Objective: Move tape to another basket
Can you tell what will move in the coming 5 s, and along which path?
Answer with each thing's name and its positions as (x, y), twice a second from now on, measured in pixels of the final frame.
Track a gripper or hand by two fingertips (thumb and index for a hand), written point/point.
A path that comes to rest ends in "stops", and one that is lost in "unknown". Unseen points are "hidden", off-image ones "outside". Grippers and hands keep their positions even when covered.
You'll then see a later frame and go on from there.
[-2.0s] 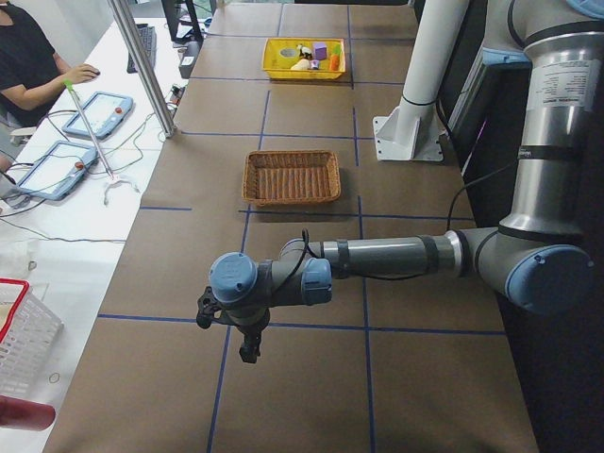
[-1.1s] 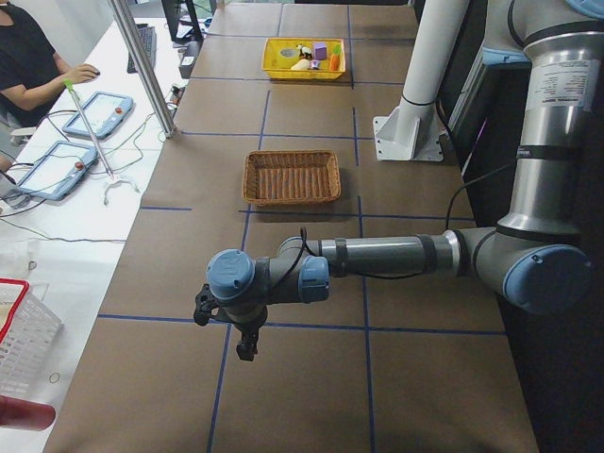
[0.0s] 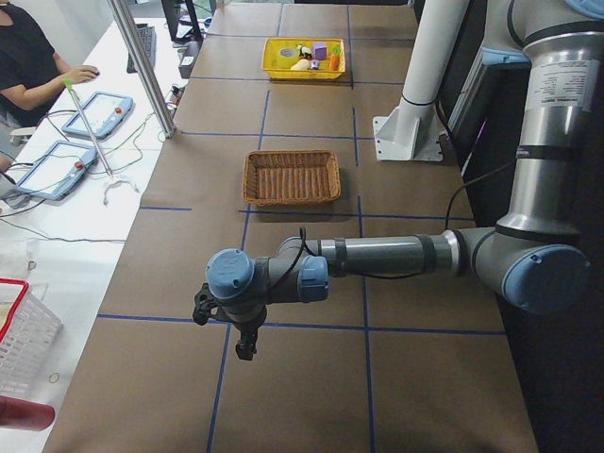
robot's right gripper: outside (288, 10)/(288, 5) (287, 21)/(287, 15) (282, 34)/(282, 27) (280, 45)/(280, 37) (282, 52)/(281, 44) (286, 55)/(285, 47) (288, 57)/(287, 49) stops

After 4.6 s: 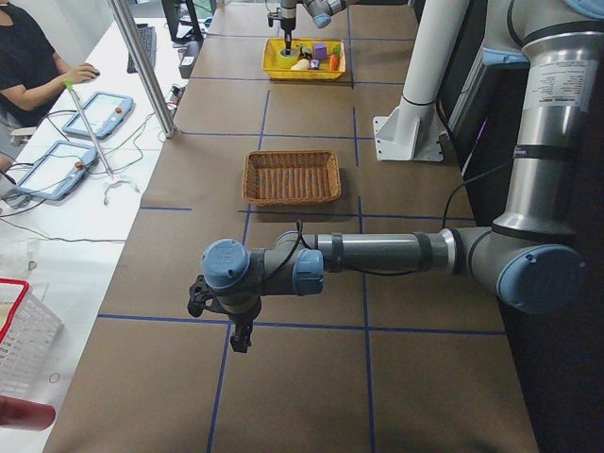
yellow tape roll: (288, 58) (284, 47) (282, 41) (283, 44) (285, 46) (291, 47) (309, 49) (327, 51) (337, 53) (348, 55) (352, 57)
person's hand: (92, 69)/(100, 72) (91, 69)/(99, 72) (91, 70)/(99, 72) (91, 69)/(100, 72) (92, 69)/(100, 72) (94, 68)/(102, 71) (110, 63)/(119, 64) (122, 59)/(131, 59) (108, 64)/(117, 65) (94, 69)/(102, 71) (92, 70)/(100, 72)
robot's left gripper: (248, 344)/(257, 308) (248, 343)/(256, 308) (240, 335)/(249, 300) (228, 284)/(238, 253) (243, 217)/(246, 188) (271, 179)/(267, 151) (290, 150)/(283, 123) (311, 113)/(301, 86) (329, 85)/(317, 61) (344, 72)/(331, 49) (347, 67)/(334, 44)
robot's right gripper: (289, 56)/(289, 53) (287, 52)/(287, 51) (282, 36)/(282, 35) (282, 40)/(283, 40) (284, 51)/(285, 52) (291, 51)/(292, 53) (307, 52)/(308, 55) (331, 62)/(332, 66) (343, 66)/(343, 71) (348, 68)/(349, 72) (354, 69)/(355, 73)

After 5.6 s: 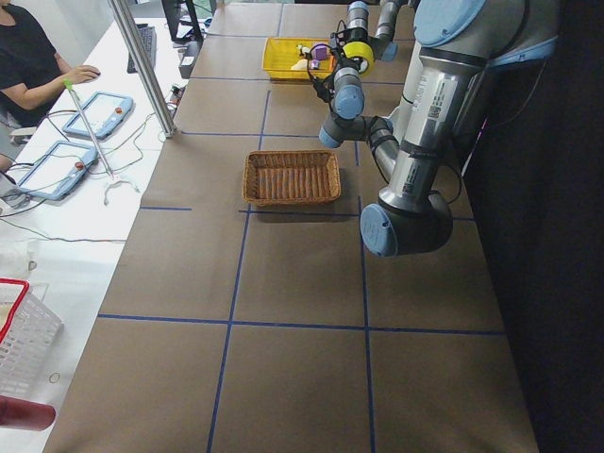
yellow tape roll: (357, 59) (357, 59) (357, 59) (358, 59) (358, 59) (350, 64) (340, 75) (323, 102) (307, 129) (298, 152) (299, 170)
robot's left gripper: (350, 63)/(336, 41) (353, 60)/(339, 39) (354, 60)/(341, 39) (352, 55)/(344, 42) (350, 51)/(347, 46) (350, 51)/(347, 46) (332, 64)/(329, 59) (315, 92)/(313, 86) (303, 120)/(302, 114) (297, 149)/(296, 144) (300, 167)/(300, 162)
robot's right gripper: (357, 70)/(358, 75) (357, 71)/(358, 75) (357, 71)/(358, 75) (357, 70)/(357, 75) (355, 62)/(358, 78) (354, 58)/(358, 78) (342, 58)/(344, 76) (310, 54)/(312, 65) (287, 54)/(288, 55) (279, 46)/(276, 38) (281, 30)/(276, 20)

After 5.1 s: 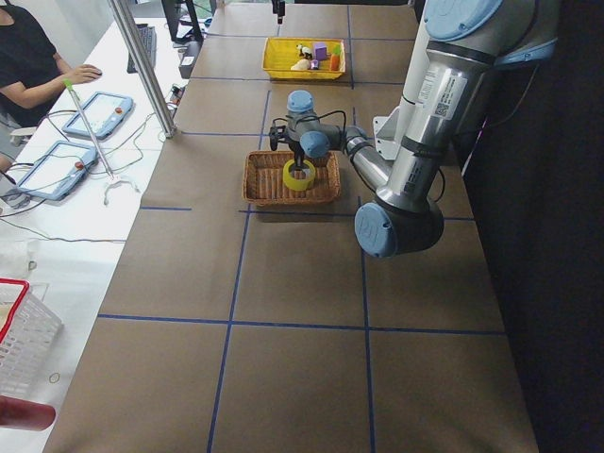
robot's left gripper: (300, 170)/(300, 165) (294, 175)/(295, 161) (275, 175)/(277, 154) (263, 220)/(270, 195) (270, 275)/(278, 246) (273, 328)/(280, 295) (277, 335)/(282, 300) (280, 339)/(285, 304) (284, 345)/(290, 310) stops
robot's right gripper: (281, 26)/(276, 17) (282, 20)/(277, 11) (288, 14)/(283, 5) (302, 1)/outside outside outside stops

